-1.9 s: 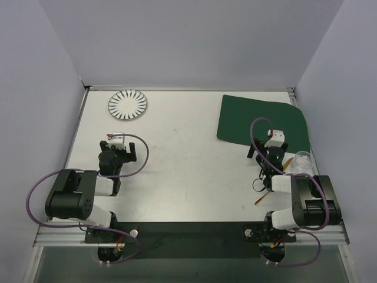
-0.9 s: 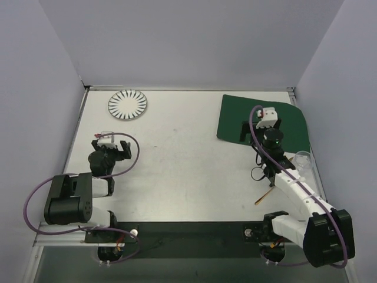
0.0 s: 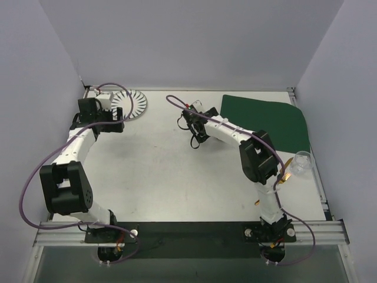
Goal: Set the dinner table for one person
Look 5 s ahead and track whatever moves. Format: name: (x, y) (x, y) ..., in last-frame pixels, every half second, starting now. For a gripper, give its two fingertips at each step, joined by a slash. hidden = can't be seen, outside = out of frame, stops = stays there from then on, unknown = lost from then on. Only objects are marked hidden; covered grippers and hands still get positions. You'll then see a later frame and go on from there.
green placemat: (263, 123) (263, 123) (255, 130) (221, 148) (202, 164) (194, 167) (190, 169) stops
robot's left gripper: (105, 124)/(124, 125) (108, 125)/(126, 126) (108, 126)/(125, 127) (107, 130)/(124, 130) (101, 132)/(118, 132) (101, 134)/(117, 134) (118, 140)/(124, 141) (142, 171)/(144, 173) (139, 181)/(141, 182) (120, 144)/(127, 145) (102, 118)/(115, 113)
robot's right gripper: (207, 136)/(222, 127) (217, 138)/(228, 130) (218, 140)/(218, 140) (181, 171)/(181, 171) (153, 174)/(154, 174) (146, 187)/(149, 185) (156, 175)/(169, 170) (208, 140)/(208, 140) (223, 144)/(223, 144) (225, 139)/(225, 139) (217, 122)/(223, 123)

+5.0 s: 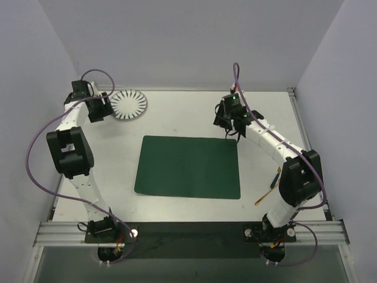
white plate with blue stripes: (127, 104) (131, 103) (143, 109) (162, 116) (164, 118) (166, 119) (171, 124) (176, 151) (182, 167) (185, 166) (187, 166)
robot's left gripper: (103, 119)/(116, 114) (109, 114)/(120, 109) (124, 112)/(124, 112) (145, 118)/(145, 118) (146, 119)/(146, 119) (139, 119)/(150, 113) (125, 122)/(139, 120) (126, 145)/(140, 144) (126, 146)/(139, 146) (126, 148)/(139, 148) (133, 155)/(145, 156)
robot's right gripper: (216, 122)/(222, 123) (217, 124)/(223, 125) (212, 124)/(222, 126) (183, 121)/(193, 127) (175, 118)/(179, 123) (178, 121)/(178, 122) (188, 123)/(189, 124) (189, 149)/(190, 149) (196, 165)/(197, 165) (201, 162)/(208, 163) (208, 162)/(212, 162)

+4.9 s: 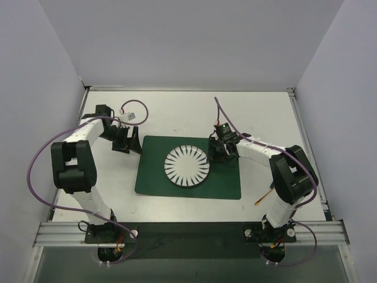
gold knife with green handle: (280, 171) (280, 171) (280, 171) (280, 171) hidden hidden hidden (280, 171) (279, 170) (272, 161) (248, 153)
robot's left gripper: (130, 152)/(143, 152) (140, 158)/(147, 160) (139, 160)/(146, 162) (140, 161)/(146, 162) (134, 157)/(147, 161) (130, 149)/(145, 153) (133, 148)/(147, 153) (132, 151)/(145, 154) (130, 151)/(142, 153) stops
robot's right gripper: (208, 161)/(213, 161) (210, 163)/(210, 163) (212, 166)/(212, 166) (210, 166)/(210, 166) (215, 160)/(228, 160) (263, 184)/(273, 195) (273, 180)/(280, 187) (272, 178)/(277, 182) (270, 178)/(275, 182) (270, 176)/(271, 176) (245, 160)/(246, 160)

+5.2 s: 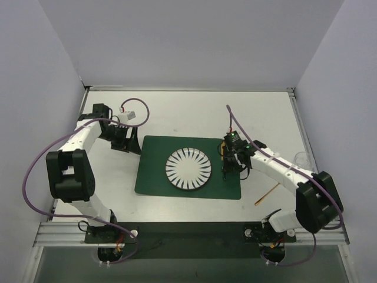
gold knife with green handle: (223, 160) (217, 164) (219, 169) (219, 169) (219, 170) (219, 170) stops
robot's right gripper: (224, 170)/(225, 171) (217, 175)/(218, 175) (219, 180)/(220, 180) (218, 178)/(220, 179) (219, 180)/(221, 180) (219, 180)/(220, 181) (220, 184)/(222, 184) (221, 184)/(222, 184) (221, 181)/(229, 183) (268, 181)/(274, 190) (273, 187)/(277, 195)

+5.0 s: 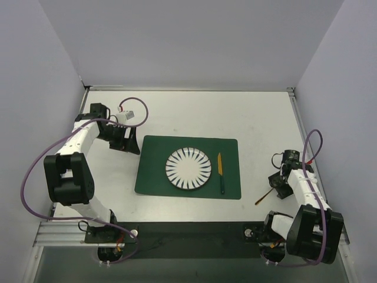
gold fork: (273, 189) (273, 189) (273, 188) (258, 168) (219, 155) (160, 156) (157, 166) stops
robot's left gripper: (128, 151)/(140, 153) (128, 151)/(140, 153) (128, 152)/(140, 153) (128, 152)/(140, 154) (124, 152)/(136, 153) (118, 152)/(130, 153) stops
robot's right gripper: (273, 187)/(277, 195) (274, 187)/(276, 191) (275, 187)/(275, 187) (267, 170)/(267, 170) (223, 143)/(223, 143) (159, 151)/(159, 151) (156, 163)/(156, 163) (156, 164)/(156, 164) (154, 163)/(154, 163) (152, 160)/(157, 161) (206, 150)/(213, 151)

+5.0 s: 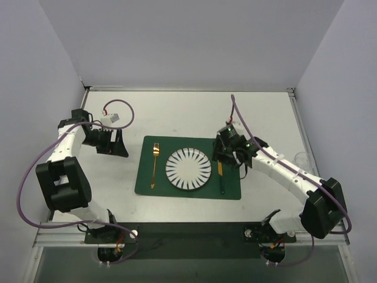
clear drinking glass: (301, 163) (301, 163) (301, 163) (301, 163) (301, 163) (301, 163) (301, 163) (299, 162) (284, 150) (258, 136) (222, 131)
robot's right gripper: (212, 158)/(219, 160) (221, 182)/(227, 183) (224, 177)/(229, 178) (225, 184)/(229, 184) (227, 183)/(232, 183) (289, 156)/(293, 163) (305, 168)/(308, 176) (305, 169)/(306, 173) (301, 165)/(301, 166) (267, 137)/(267, 137) (229, 131)/(229, 131)

